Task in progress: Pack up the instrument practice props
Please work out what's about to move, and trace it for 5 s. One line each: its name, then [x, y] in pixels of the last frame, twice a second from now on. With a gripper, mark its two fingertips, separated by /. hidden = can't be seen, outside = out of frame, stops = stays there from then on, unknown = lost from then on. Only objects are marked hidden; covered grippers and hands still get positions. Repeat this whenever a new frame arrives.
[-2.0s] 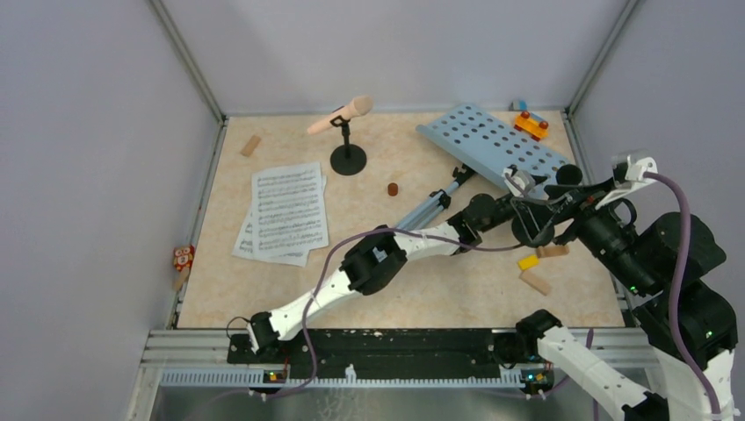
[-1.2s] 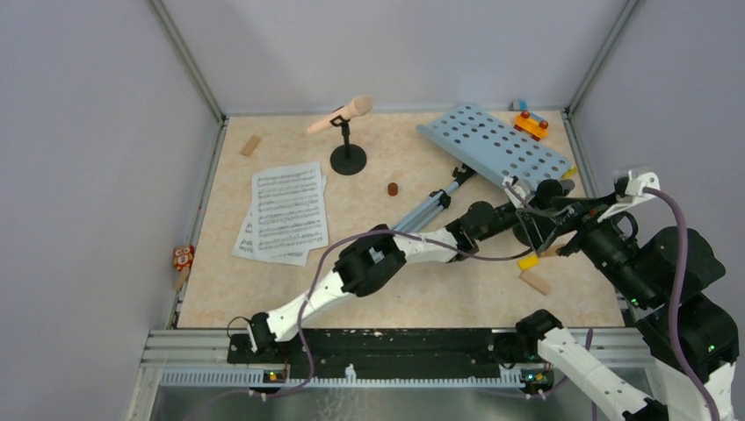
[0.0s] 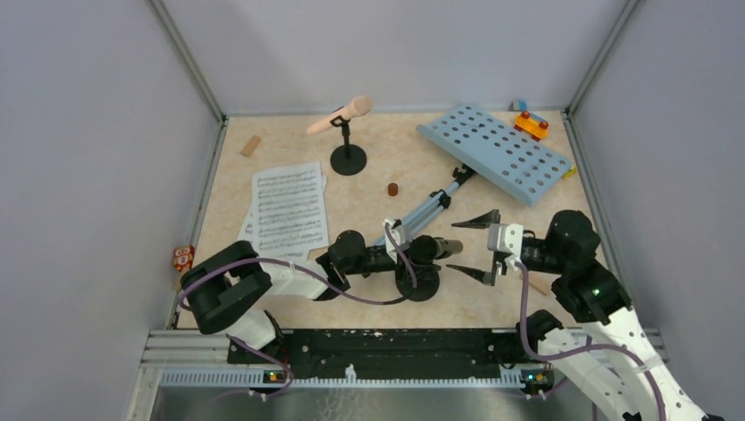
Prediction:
black microphone with orange end: [436, 248] [436, 247] [435, 244] [435, 235] [465, 200] [511, 154] [502, 162] [455, 153] [396, 179] [364, 205] [363, 214]
black microphone stand with ring holder: [421, 271] [421, 271] [421, 270] [429, 265] [442, 260] [459, 256] stops
robot's left gripper: [439, 257]/[440, 266] [441, 257]/[442, 267] [441, 256]/[442, 265] [445, 251]/[447, 260] [450, 244]/[453, 253] [474, 240]/[477, 249] [453, 230]/[465, 259] [397, 231]/[420, 252] [321, 243]/[347, 249] [304, 249]/[334, 252] [306, 255]/[336, 256]
robot's right gripper: [446, 261]/[451, 224] [419, 262]/[420, 232] [418, 249]/[420, 232] [423, 239]/[427, 223] [428, 191]/[436, 172] [497, 134]/[515, 121] [481, 149]/[498, 138] [438, 134]/[453, 124] [364, 152]/[376, 149] [354, 191]/[365, 192] [356, 194]/[368, 196]

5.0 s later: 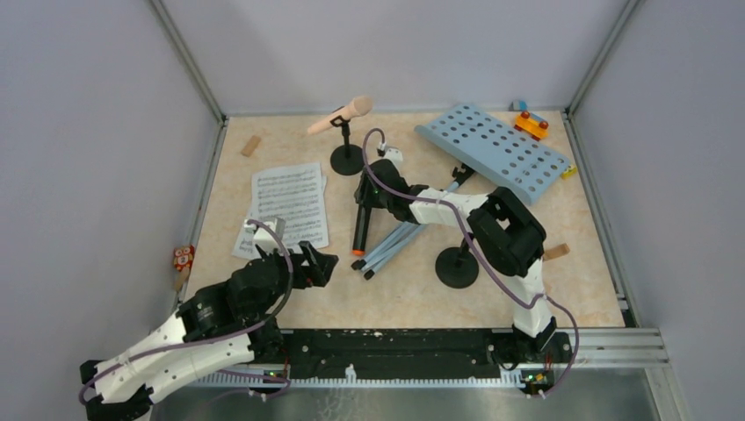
black microphone with orange end: [363, 214] [347, 213] [334, 212] stops
pink microphone: [340, 115] [340, 115] [340, 115] [340, 115] [341, 115] [345, 117] [353, 139] [380, 185] [380, 210] [377, 214] [379, 219]
black microphone stand with clip holder: [347, 148] [347, 148] [347, 148] [347, 148] [348, 148] [353, 150] [362, 174] [371, 212] [358, 217] [351, 215] [350, 217]
robot's left gripper: [306, 256]/[336, 257] [320, 254]/[352, 256] [332, 211]/[361, 210] [342, 167]/[370, 171] [339, 136]/[362, 136] [355, 124]/[360, 124] [371, 152]/[376, 155] [397, 196]/[402, 205] [377, 209]/[382, 218] [371, 206]/[375, 215] [370, 212]/[374, 221]
robot's right gripper: [356, 194]/[369, 196] [362, 199]/[387, 200] [377, 187]/[404, 181] [400, 196]/[425, 182] [411, 200]/[435, 184] [417, 209]/[439, 194] [435, 210]/[453, 195] [443, 197]/[460, 183] [420, 202]/[436, 190] [398, 219]/[412, 213] [391, 231]/[402, 226]

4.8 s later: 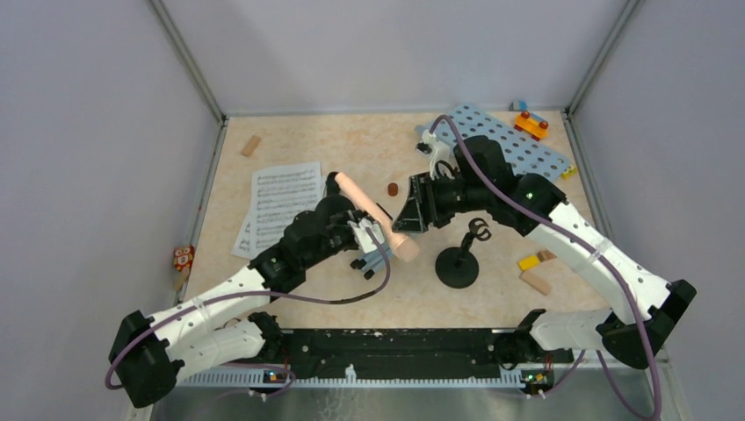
pink microphone: [378, 217] [379, 223] [377, 226] [388, 227] [405, 238] [408, 245] [371, 234] [359, 228] [356, 223] [352, 218] [349, 217]
black microphone stand with clip holder: [350, 215] [349, 220] [347, 221] [337, 209] [318, 197] [296, 191] [272, 222] [266, 234] [268, 238] stops
robot's left gripper: [370, 209]/[374, 219] [370, 215]/[373, 224] [366, 218]/[369, 227] [364, 208]/[368, 217] [332, 180]/[338, 187] [298, 168]/[308, 171] [262, 196]/[273, 195] [261, 220]/[271, 219] stops
robot's right gripper: [393, 228]/[405, 222] [385, 237]/[395, 232] [382, 244]/[387, 242] [387, 243]/[393, 236] [417, 262]/[423, 254] [416, 263]/[421, 254] [388, 239]/[388, 226] [373, 205]/[364, 198] [369, 206]/[360, 202] [370, 206]/[352, 198] [368, 192]/[347, 179]

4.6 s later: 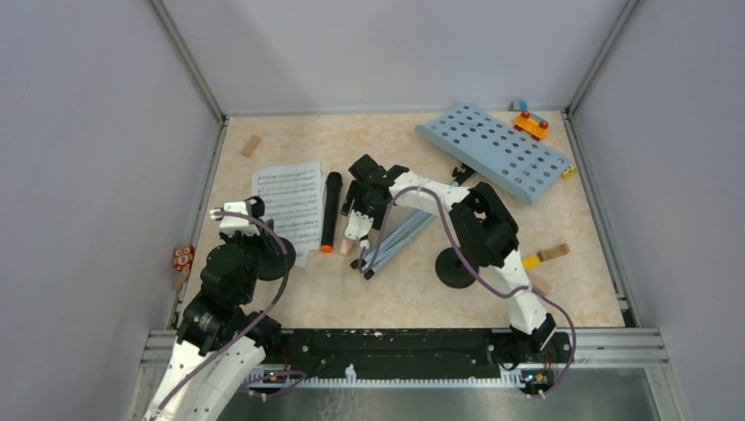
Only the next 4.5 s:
black microphone stand with clip holder: [269, 243] [271, 243] [293, 239] [351, 244] [402, 271] [411, 274] stops
robot's left gripper: [261, 220]/[271, 220] [261, 221]/[272, 220] [291, 216]/[300, 219] [353, 208]/[358, 214] [426, 268]/[430, 277] [428, 260]/[434, 269] [412, 236]/[435, 263] [380, 255]/[403, 282] [285, 233]/[315, 234] [281, 238]/[317, 242]
robot's right gripper: [371, 206]/[351, 197] [367, 189]/[347, 173] [369, 154]/[393, 124] [433, 184]/[467, 172] [468, 190]/[504, 181] [467, 207]/[502, 196] [468, 208]/[503, 197] [465, 178]/[502, 178] [511, 185]/[549, 191] [537, 219]/[576, 220]

